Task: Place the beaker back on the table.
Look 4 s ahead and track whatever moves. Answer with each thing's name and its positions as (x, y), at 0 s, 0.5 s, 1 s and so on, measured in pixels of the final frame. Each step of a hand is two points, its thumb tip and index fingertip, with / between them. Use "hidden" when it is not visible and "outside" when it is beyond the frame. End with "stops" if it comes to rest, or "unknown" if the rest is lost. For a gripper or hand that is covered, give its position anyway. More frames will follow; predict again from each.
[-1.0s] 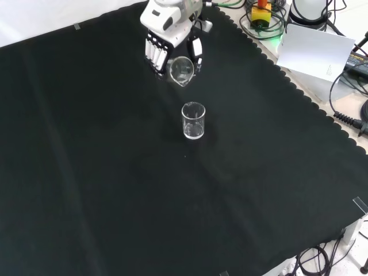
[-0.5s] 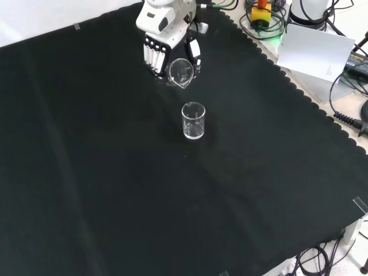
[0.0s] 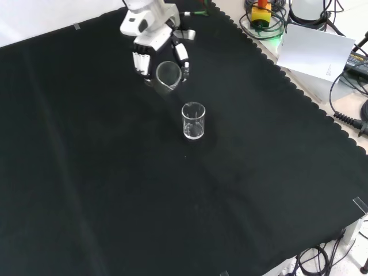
clear glass beaker: (167, 78) (156, 87) (156, 97) (156, 105) (155, 109) (153, 110) (155, 117) (156, 120) (149, 117)
white and black robot hand: (184, 79)/(150, 83) (173, 89)/(140, 92) (173, 98)/(141, 102) (173, 106)/(141, 110) (171, 109)/(141, 114) (169, 110)/(139, 114) (171, 118)/(141, 121) (173, 125)/(143, 127) (166, 119)/(134, 124)

